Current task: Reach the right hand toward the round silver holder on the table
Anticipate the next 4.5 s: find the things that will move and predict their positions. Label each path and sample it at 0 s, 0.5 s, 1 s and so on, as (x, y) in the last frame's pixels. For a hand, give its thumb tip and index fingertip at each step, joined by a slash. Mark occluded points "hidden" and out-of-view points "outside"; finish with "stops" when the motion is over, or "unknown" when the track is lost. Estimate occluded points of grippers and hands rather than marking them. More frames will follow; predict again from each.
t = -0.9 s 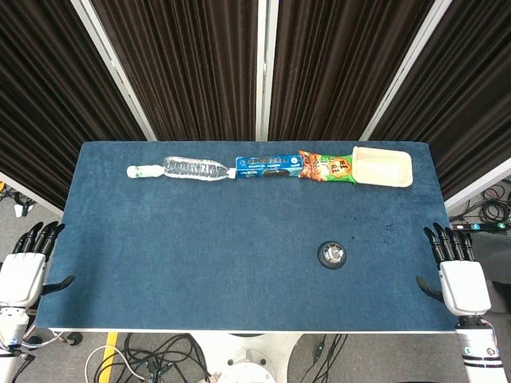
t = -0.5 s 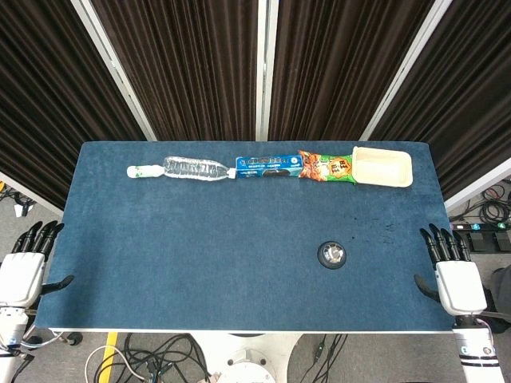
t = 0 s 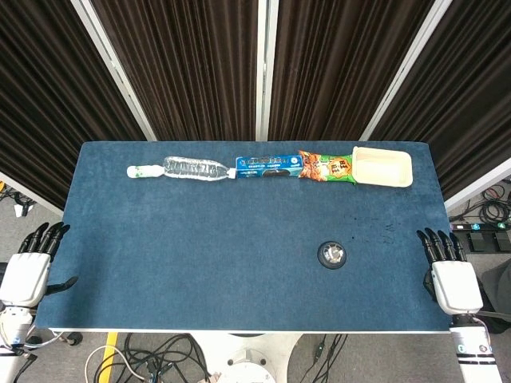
right robot hand: (426, 278)/(418, 231) (412, 276)/(400, 234) (383, 277)/(366, 242) (358, 281)/(339, 251) (355, 280)/(337, 248) (355, 279)/(338, 247) (355, 281)/(338, 248) (356, 279)/(337, 246) (357, 279)/(340, 246) (366, 271)/(350, 232)

